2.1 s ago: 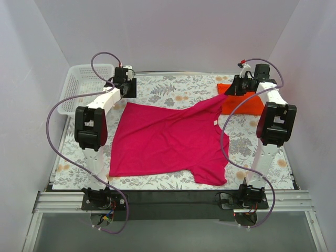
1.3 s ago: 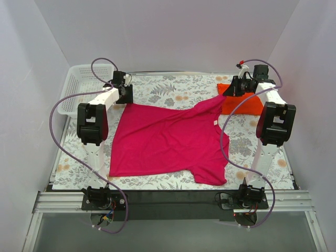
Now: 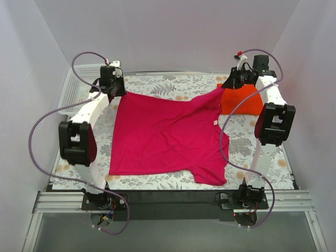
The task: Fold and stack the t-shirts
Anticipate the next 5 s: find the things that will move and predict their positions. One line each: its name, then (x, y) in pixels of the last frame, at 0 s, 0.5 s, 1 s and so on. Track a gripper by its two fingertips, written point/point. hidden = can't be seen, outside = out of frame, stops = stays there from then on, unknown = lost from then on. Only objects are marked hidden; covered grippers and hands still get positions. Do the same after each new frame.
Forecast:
magenta t-shirt: (171, 137) (187, 83) (187, 79) (180, 112) (168, 135) (170, 127) (176, 98) (182, 94) (183, 133) (168, 152) (169, 145)
robot's left gripper: (123, 91)/(125, 91) (94, 56)/(96, 56) (61, 55)/(64, 55) (93, 67)/(95, 67) (116, 94)/(118, 93) (116, 88)/(118, 88) (94, 66)/(96, 65) (43, 75)/(46, 76) (80, 65)/(83, 64) (124, 94)/(125, 93) (126, 87)/(128, 87)
robot's right gripper: (222, 86)/(223, 86) (253, 23)/(255, 22) outside (273, 20)/(275, 19) (215, 81)/(216, 80) (217, 70)/(218, 70) (249, 22)/(251, 21) outside (274, 26)/(277, 25) (225, 97)/(226, 96) (225, 89)/(226, 88)

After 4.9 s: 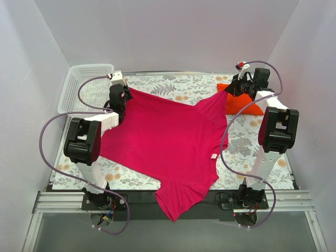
robot's left gripper: (126, 88)/(128, 87) (129, 86)/(131, 86) (129, 84)/(131, 84) (129, 86)/(131, 86) (127, 92)/(129, 91) (126, 91)/(128, 91) (124, 93)/(126, 93) (121, 90)/(123, 90) (121, 93)/(123, 93) (120, 96)/(122, 96) (119, 98)/(121, 98)
robot's right gripper: (225, 89)/(226, 89) (225, 88)/(225, 88) (224, 87)/(225, 86) (215, 92)/(216, 92) (216, 99)/(217, 98) (215, 107)/(216, 106) (216, 110)/(216, 109) (216, 115)/(217, 114) (215, 122)/(215, 121) (214, 125)/(215, 124) (214, 127)/(215, 126)

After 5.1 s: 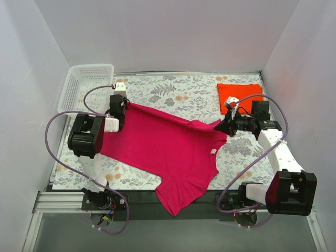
robot's left gripper: (119, 99)/(121, 99) (119, 100)/(121, 100) (113, 99)/(126, 99) (120, 95)/(134, 95) (117, 89)/(133, 90) (108, 108)/(125, 109) (109, 112)/(126, 112) stops
robot's right gripper: (214, 128)/(215, 127) (214, 129)/(214, 127) (212, 137)/(215, 130) (212, 140)/(216, 132) (210, 142)/(214, 135) (208, 144)/(212, 139) (204, 143)/(205, 142) (199, 146)/(199, 145) (197, 154)/(198, 148) (193, 143)/(196, 136) (187, 142)/(190, 136)

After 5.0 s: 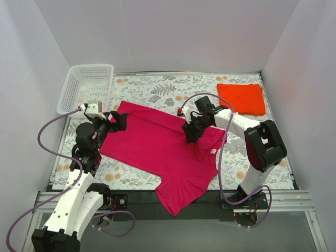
robot's right gripper: (187, 142)/(190, 136) (186, 141)/(186, 139) (177, 141)/(178, 140) (175, 148)/(176, 143) (188, 155)/(190, 147) (187, 152)/(187, 151) (185, 153)/(187, 146) (185, 153)/(186, 150) (184, 152)/(184, 150) (185, 159)/(186, 153) (224, 130)/(228, 127)

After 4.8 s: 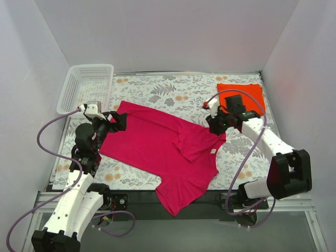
magenta t-shirt: (167, 151) (167, 151) (168, 151) (170, 150) (175, 150) (178, 149) stops
robot's left gripper: (109, 112)/(126, 112) (109, 112)/(127, 112) (110, 112)/(127, 112) (110, 112)/(127, 113) (126, 114)/(136, 112) (129, 118)/(138, 113) (128, 115)/(135, 110) (130, 113)/(132, 112) (127, 114)/(131, 112) (128, 107)/(139, 102) (126, 98)/(142, 95)
robot's right gripper: (209, 132)/(213, 127) (227, 136)/(232, 134) (223, 138)/(226, 137) (236, 138)/(237, 138) (240, 136)/(241, 136) (243, 133)/(244, 133) (243, 133)/(244, 132) (242, 133)/(243, 132) (242, 132)/(243, 132) (242, 131)/(247, 130) (229, 138)/(232, 131)

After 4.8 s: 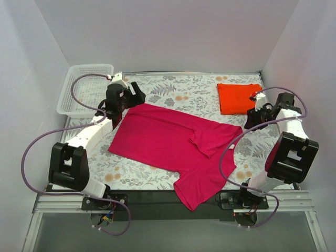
magenta t-shirt: (180, 149) (180, 149) (180, 149) (180, 149) (181, 149) (181, 149) (181, 149) (180, 146) (180, 142) (180, 138) (180, 136)
robot's left gripper: (131, 98)/(144, 94) (112, 119)/(128, 111) (111, 160)/(120, 146) (112, 153)/(114, 148) (111, 147)/(112, 145) (112, 149)/(113, 147) (112, 148)/(113, 146) (112, 147)/(113, 145) (114, 137)/(115, 136) (116, 129)/(117, 127) (118, 126)/(119, 125)
robot's right gripper: (244, 127)/(250, 124) (201, 167)/(197, 158) (199, 184)/(193, 174) (200, 185)/(194, 176) (202, 199)/(196, 193) (199, 211)/(191, 205) (190, 207)/(188, 205) (192, 190)/(191, 189) (206, 165)/(206, 164) (218, 146)/(218, 144) (216, 137)/(216, 135)

